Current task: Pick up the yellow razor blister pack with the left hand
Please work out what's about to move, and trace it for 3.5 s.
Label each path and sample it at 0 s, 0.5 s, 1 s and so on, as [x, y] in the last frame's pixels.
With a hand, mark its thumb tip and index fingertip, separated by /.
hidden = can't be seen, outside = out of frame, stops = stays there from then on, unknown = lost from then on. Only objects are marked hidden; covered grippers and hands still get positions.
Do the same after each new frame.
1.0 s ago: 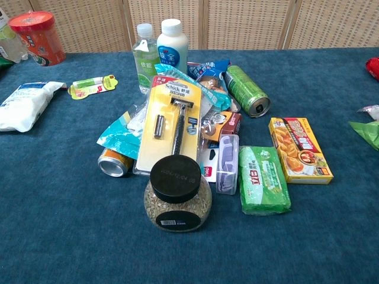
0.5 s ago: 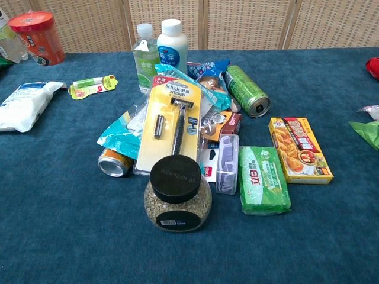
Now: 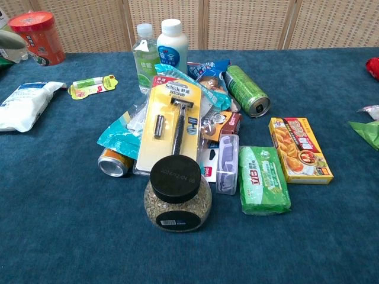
yellow razor blister pack: [170, 126] [170, 126] [170, 126] [170, 126] [172, 127] [177, 128] [161, 112] hidden
glass grain jar with black lid: [177, 195] [177, 195] [177, 195] [177, 195] [177, 195] [178, 198] [178, 204] [178, 204]
clear and teal snack bag: [163, 117] [163, 117] [163, 117] [163, 117] [166, 118] [173, 117] [170, 112] [168, 116]
left robot hand: [0, 137]/[26, 43] [54, 145]/[98, 73] [94, 150]/[140, 88] [122, 150]/[171, 95] [139, 151]/[192, 103] [152, 143]/[199, 109] [140, 123]/[175, 95] outside

